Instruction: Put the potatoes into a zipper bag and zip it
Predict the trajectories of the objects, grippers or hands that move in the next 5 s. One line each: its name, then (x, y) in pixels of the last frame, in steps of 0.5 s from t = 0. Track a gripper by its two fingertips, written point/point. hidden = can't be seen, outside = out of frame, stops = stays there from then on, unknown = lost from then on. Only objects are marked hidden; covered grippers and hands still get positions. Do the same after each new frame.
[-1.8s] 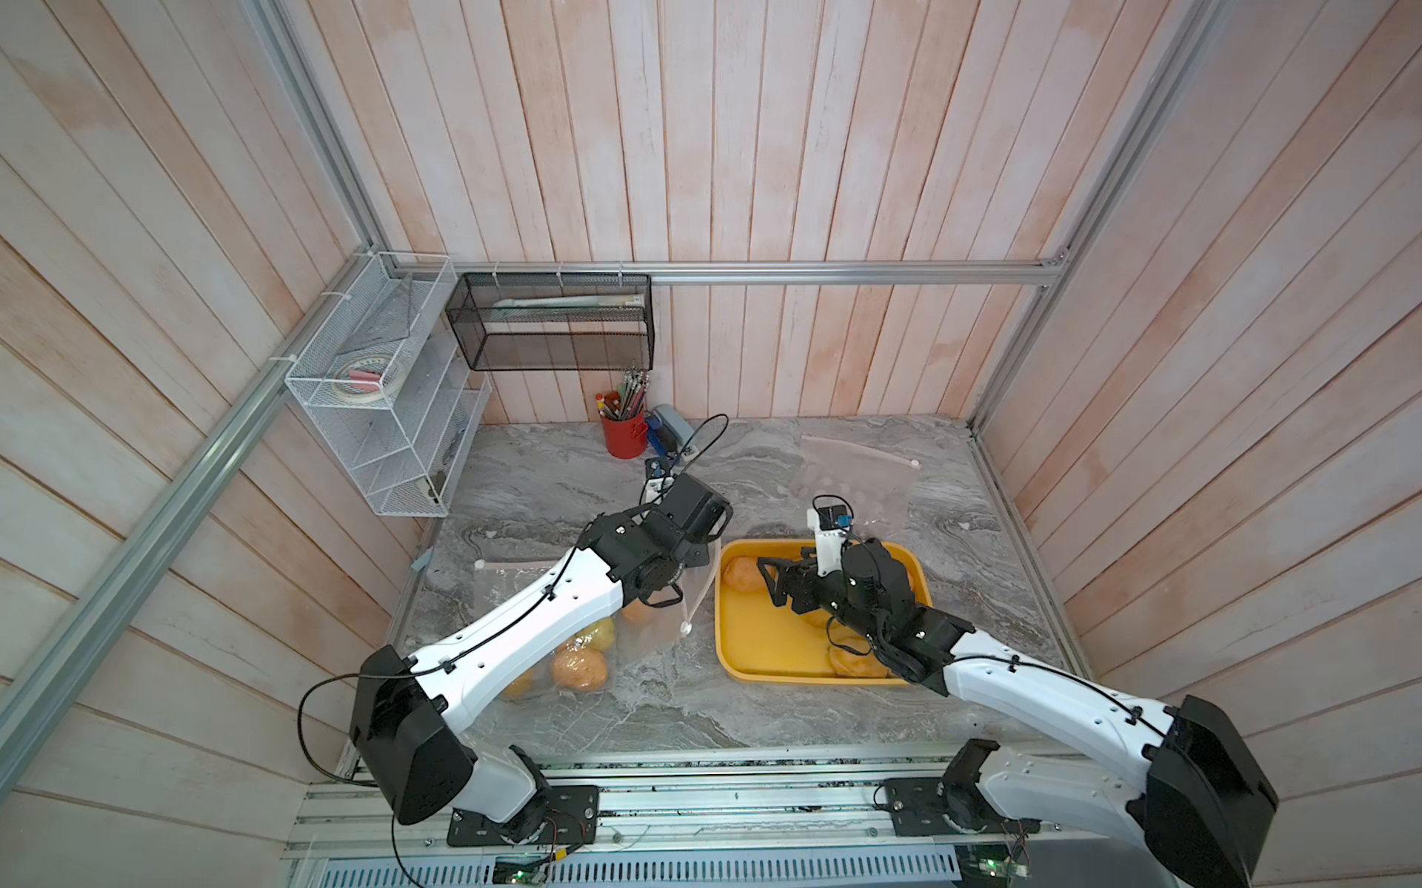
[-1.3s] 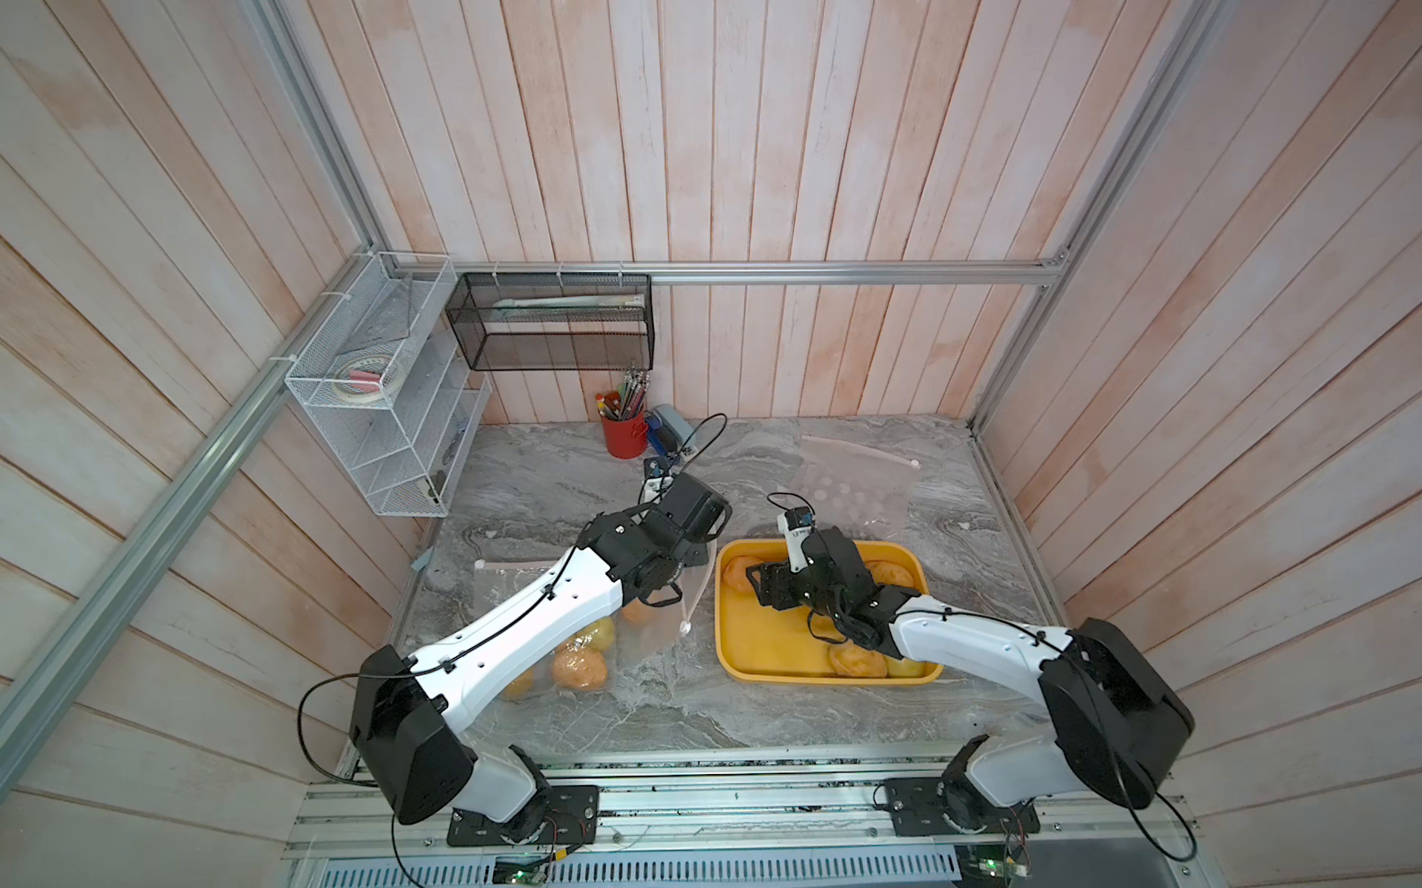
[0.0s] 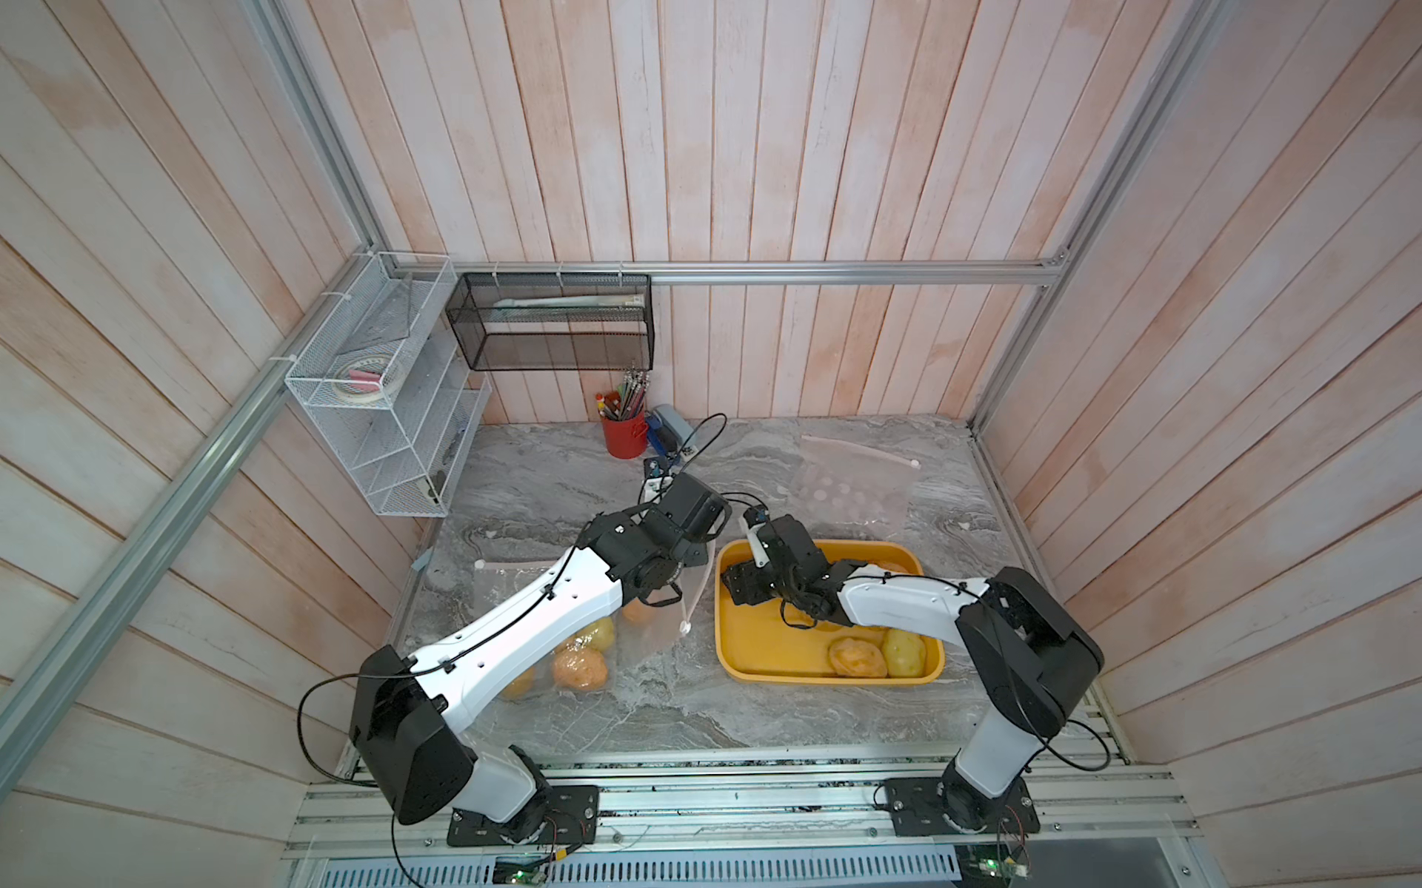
orange-brown potato: (742, 575) (739, 575) (755, 571) (782, 549) (745, 531) (726, 534) (719, 544) (712, 555) (701, 569) (690, 584) (689, 586)
orange-brown potato: (640, 606) (640, 606) (647, 606) (651, 606) (651, 606) (652, 606) (654, 606) (658, 606) (668, 607) (679, 608) (680, 608)
robot's right gripper: (722, 579)/(758, 566) (734, 604)/(765, 593) (745, 589)/(772, 582) (759, 567)/(786, 561) (711, 544)/(735, 535) (695, 558)/(719, 549) (696, 562)/(722, 553) (693, 560)/(734, 545) (745, 548)/(789, 536) (776, 564)/(821, 562) (780, 576)/(821, 575)

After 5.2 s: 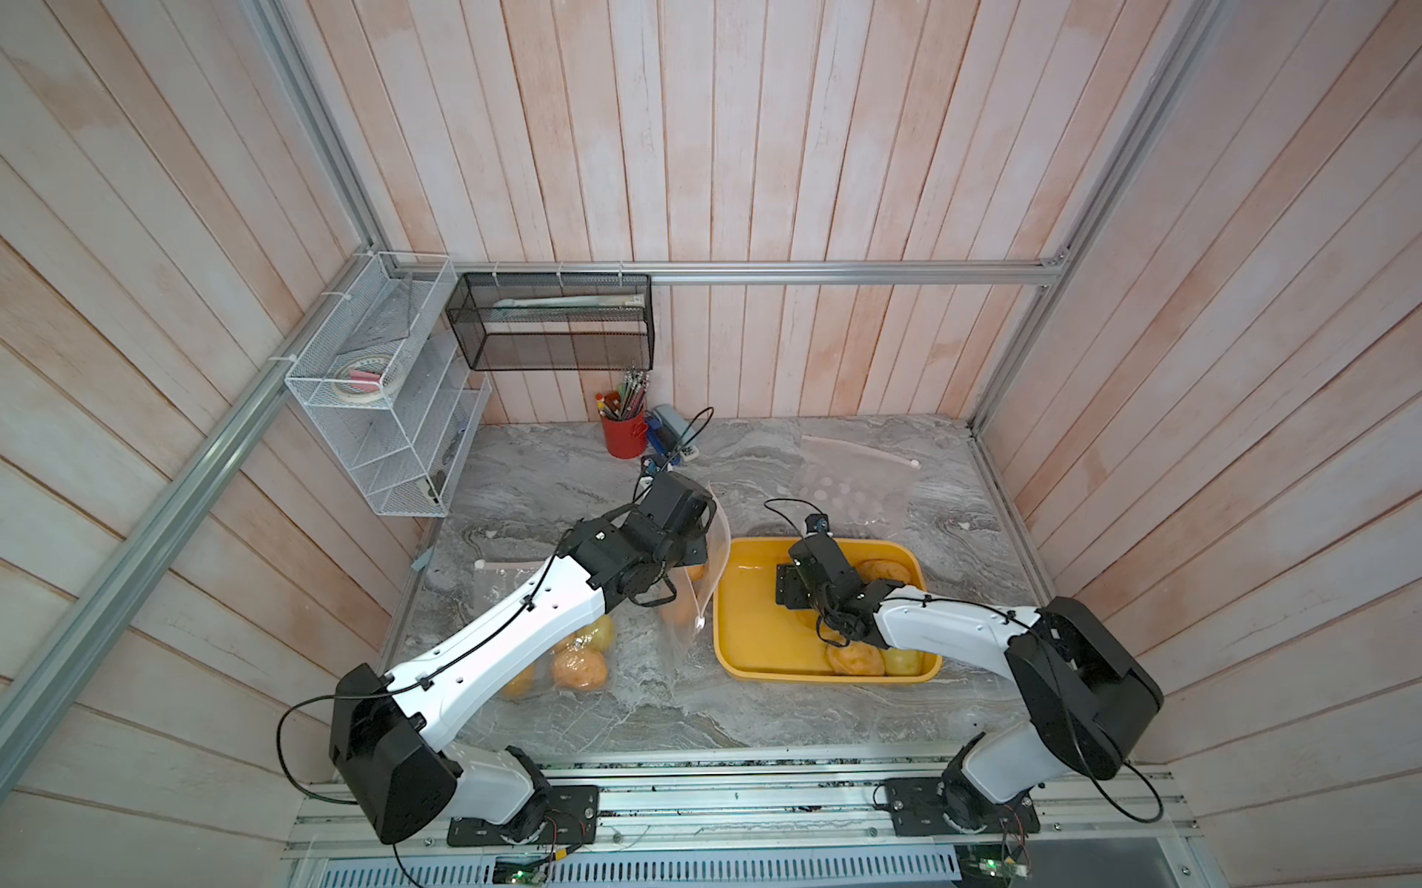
orange-brown potato: (689, 586) (689, 586) (689, 586) (688, 588) (687, 595) (685, 593) (678, 593) (678, 593) (672, 598) stops
golden potato: hidden (791, 571) (791, 565) (775, 555) (752, 539) (728, 538) (724, 555) (726, 555) (709, 573) (691, 591) (690, 591)
robot's right gripper: (778, 575)/(818, 574) (772, 570)/(807, 569) (778, 566)/(811, 565) (768, 566)/(799, 559) (738, 539)/(766, 528) (712, 548)/(739, 536) (704, 566)/(734, 553) (709, 567)/(745, 552) (727, 560)/(774, 545) (787, 568)/(828, 572) (803, 586)/(852, 594)

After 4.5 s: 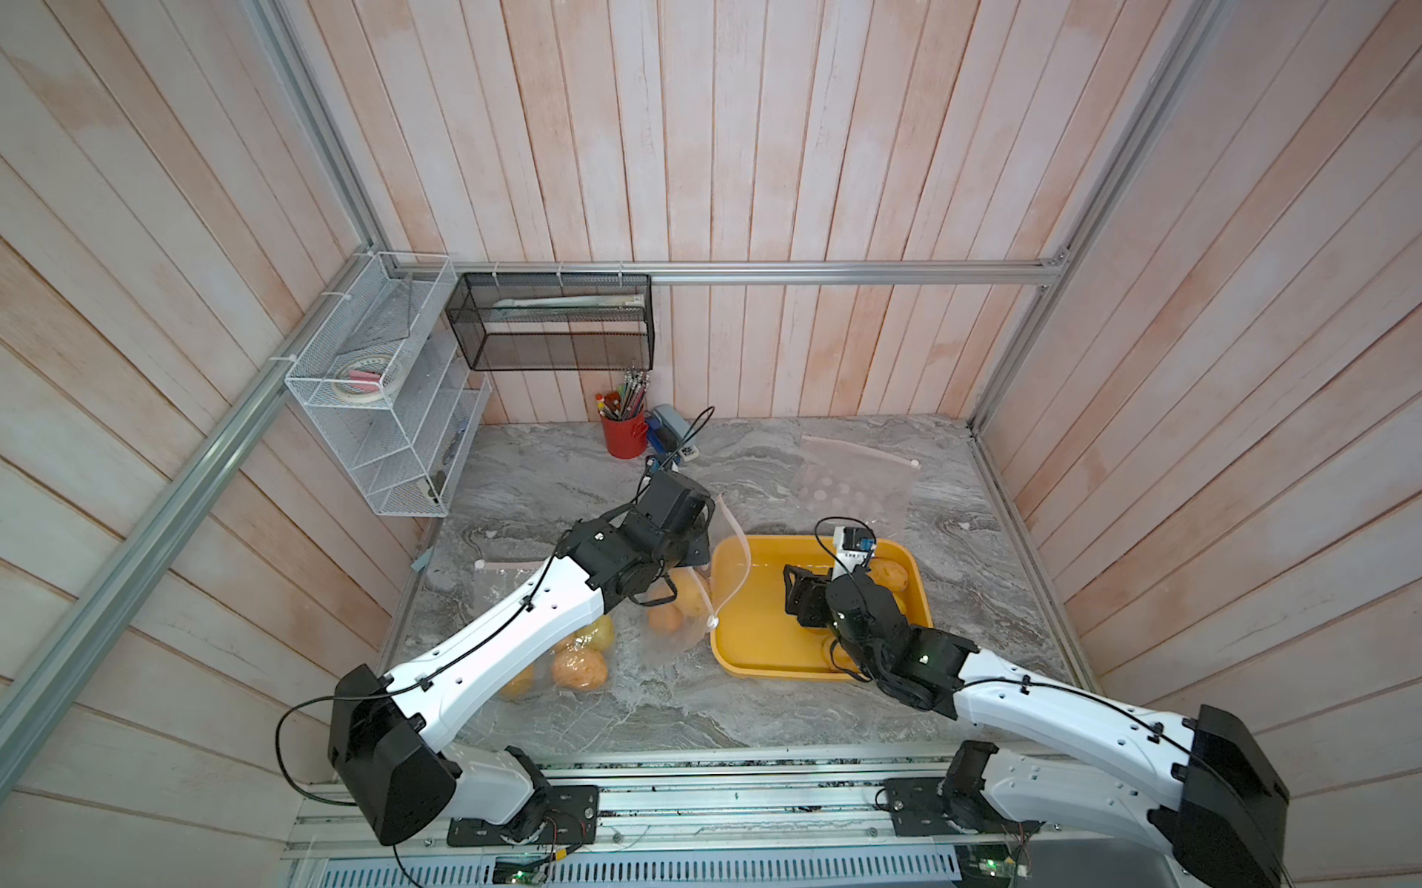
yellow potato: (815, 613) (812, 612) (808, 611) (800, 605) (802, 556) (780, 529) (735, 533) (720, 558) (719, 576) stops
robot's right gripper: (787, 568)/(828, 572) (803, 586)/(852, 594) (784, 601)/(834, 605) (767, 599)/(811, 600) (776, 561)/(818, 566) (752, 500)/(792, 495) (713, 531)/(751, 515) (696, 554)/(734, 538) (701, 548)/(742, 532) (702, 556)/(747, 540) (732, 559)/(762, 556)

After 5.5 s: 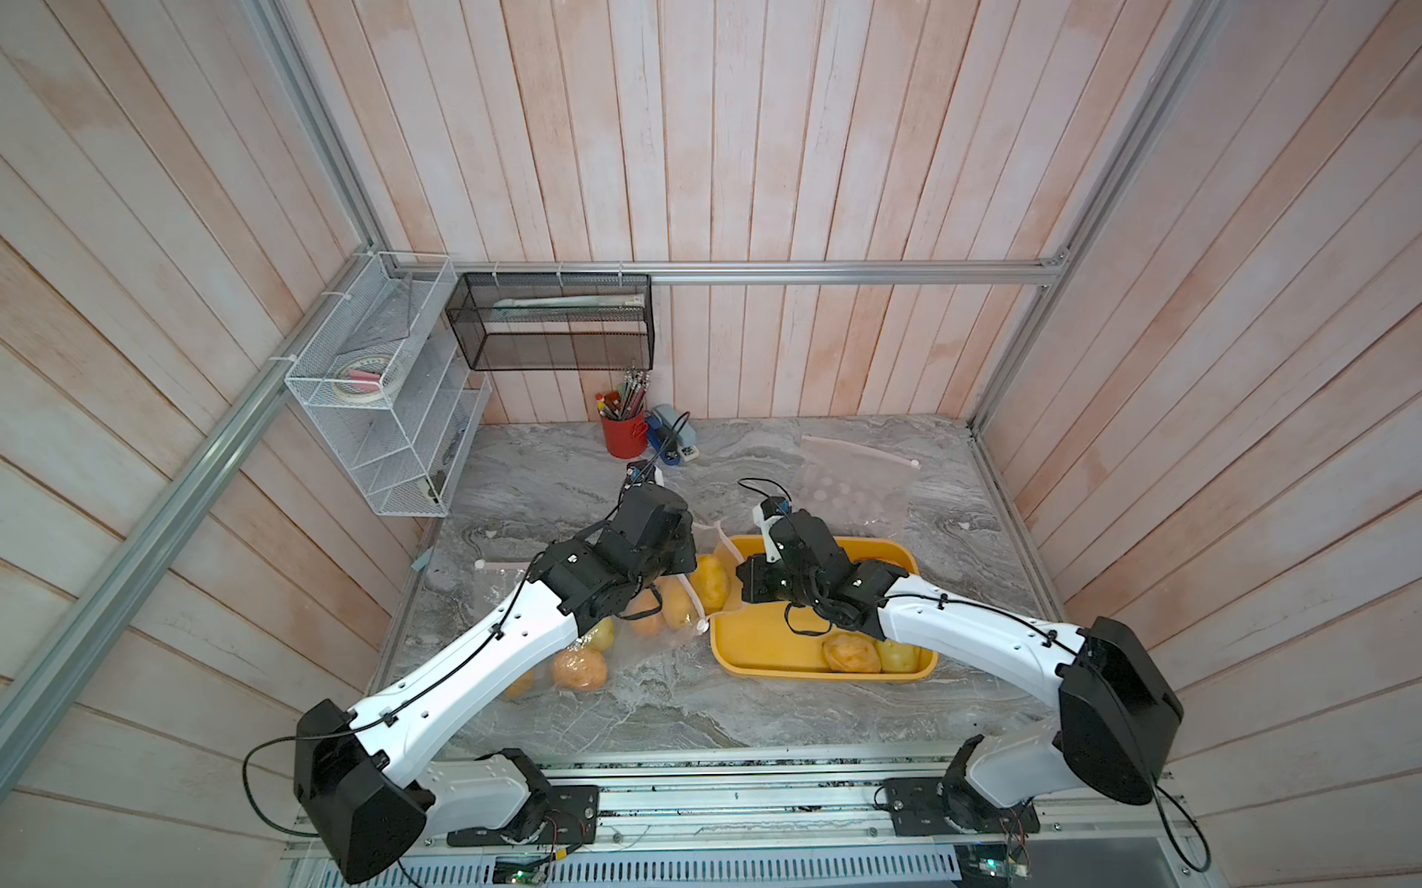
orange-brown potato: (647, 615) hidden hidden (678, 595) stops
golden potato: (673, 599) (684, 597) (684, 606) (671, 582) stops
yellow potato: (709, 582) (707, 555) (689, 564) (644, 542) stops
orange-brown potato: (647, 617) hidden hidden (684, 613) stops
robot's left gripper: (678, 535)/(679, 535) (672, 535)/(673, 535) (658, 535)/(659, 534) (626, 540)/(626, 539) (627, 540)/(628, 540) (627, 540)/(627, 540) (626, 539)/(627, 539) (626, 539)/(627, 539) (626, 539)/(627, 539) (615, 554)/(638, 540) (656, 598)/(678, 583)
robot's right gripper: (737, 571)/(738, 571) (727, 536)/(729, 536) (702, 538)/(704, 538) (700, 573)/(736, 547) (677, 642)/(708, 599) (681, 643)/(706, 600) (658, 636)/(683, 594) (660, 623)/(672, 604) (664, 616)/(671, 604) (669, 608)/(670, 607) (673, 603)/(674, 602)

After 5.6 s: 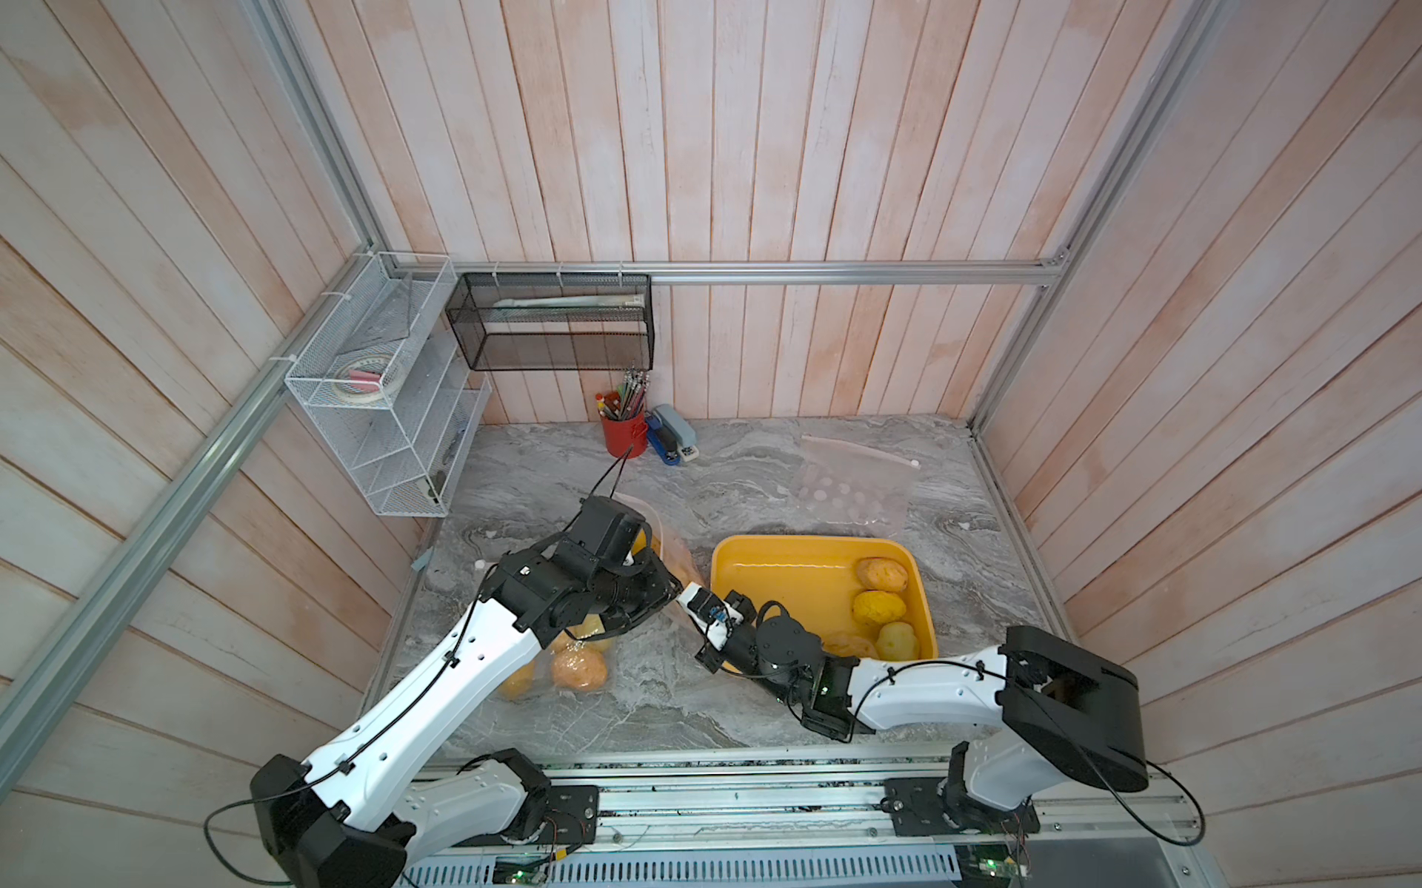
clear zipper bag: (660, 564) (660, 568) (656, 570) (647, 576) (638, 584) (633, 588) (622, 584) (622, 561) (626, 553) (634, 544) (642, 535)
orange-brown potato: (673, 584) (673, 584) (671, 584) (662, 592) (651, 602) (649, 602) (638, 597) (634, 573) (611, 571) (604, 566) (604, 559)
golden potato: (669, 566) (669, 566) (665, 566) (655, 573) (642, 582) (640, 590) (633, 590) (640, 561) (644, 546) stops
yellow potato: (635, 544) (639, 546) (633, 550) (624, 561) (615, 575) (611, 579) (597, 575) (592, 559) (602, 546) (607, 536) (609, 528)
orange-brown potato: (682, 608) (682, 608) (680, 608) (679, 610) (678, 613) (674, 614) (660, 607) (653, 587) (651, 582) stops
zipper bag of mixed potatoes: (544, 633) (544, 633) (544, 633) (544, 633) (544, 633) (534, 646) (523, 654) (517, 657) stops
robot's left gripper: (663, 601)/(682, 587) (675, 597)/(683, 591) (672, 589)/(676, 586) (650, 571)/(654, 568) (601, 549)/(605, 546) (558, 539)/(562, 535) (551, 538)/(555, 534) (533, 505)/(536, 501) (553, 514)/(557, 511) (549, 510)/(587, 478) (534, 545)/(580, 511)
robot's right gripper: (676, 598)/(677, 597) (676, 598)/(677, 597) (673, 597)/(674, 596) (673, 596)/(674, 595) (680, 596)/(681, 595) (689, 597)/(690, 596) (689, 596)/(690, 595) (683, 522)/(683, 522) (685, 511)/(686, 511) (680, 515)/(707, 504) (828, 386)/(868, 400)

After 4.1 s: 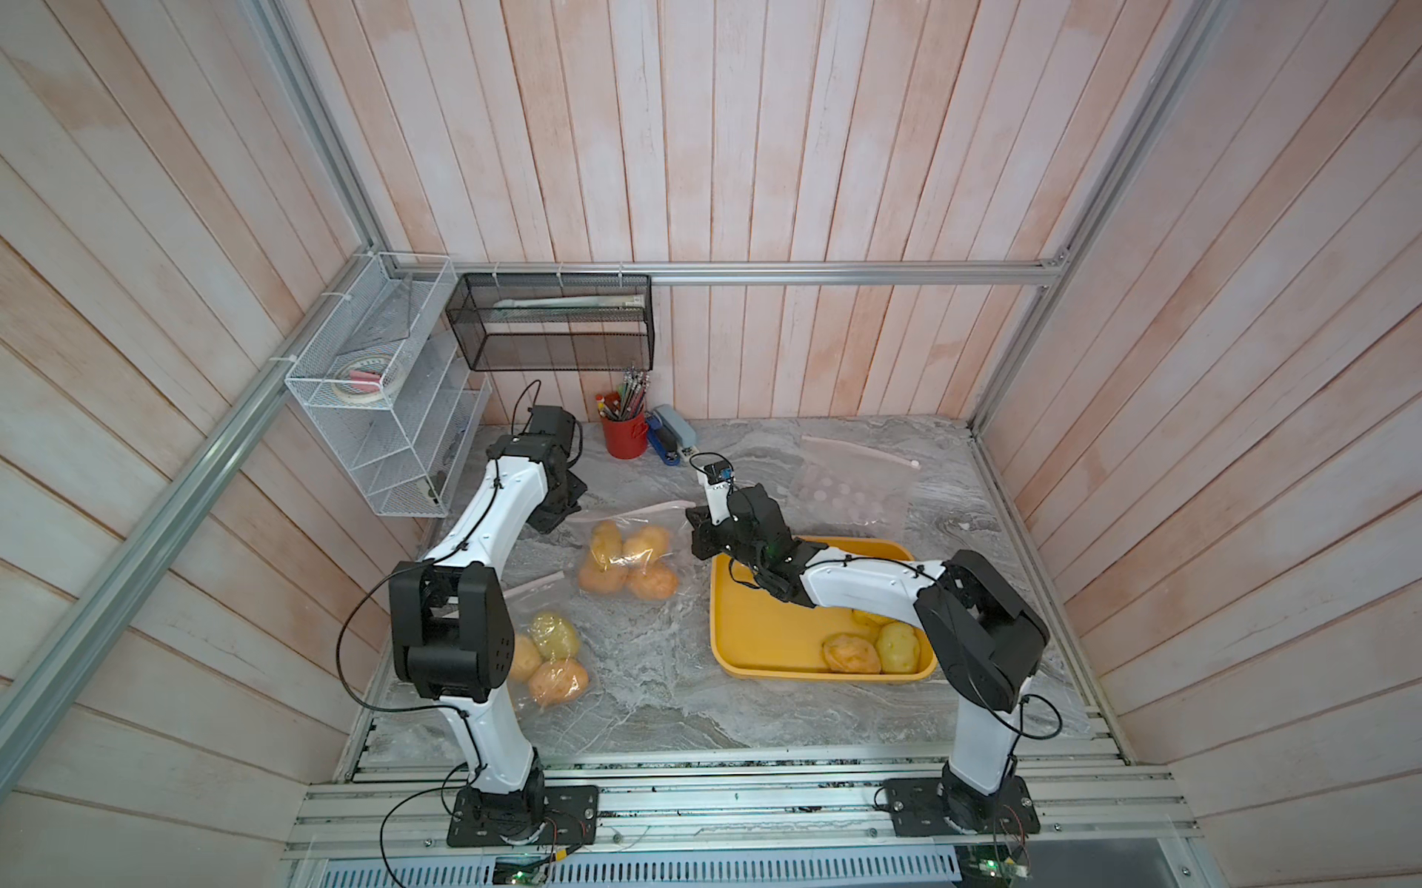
empty dotted zipper bag: (855, 482) (855, 482) (855, 482) (855, 482) (854, 481) (847, 479) (840, 477) (836, 476) (832, 474) stops
robot's left gripper: (555, 515)/(558, 512) (552, 511)/(595, 475) (541, 532)/(588, 501) (574, 477)/(625, 457) (617, 493)/(664, 474) (630, 503)/(675, 483) (643, 510)/(687, 492) (647, 513)/(692, 494) (647, 514)/(691, 495) (654, 514)/(697, 497) (676, 523)/(720, 506)
robot's right gripper: (685, 513)/(686, 512) (690, 496)/(726, 483) (849, 399)/(888, 414) (911, 443)/(942, 462) (893, 480)/(918, 504) (891, 487)/(894, 490) (891, 475)/(908, 495) (862, 478)/(888, 498) (864, 488)/(865, 489) (870, 464)/(870, 465) (871, 448)/(901, 469)

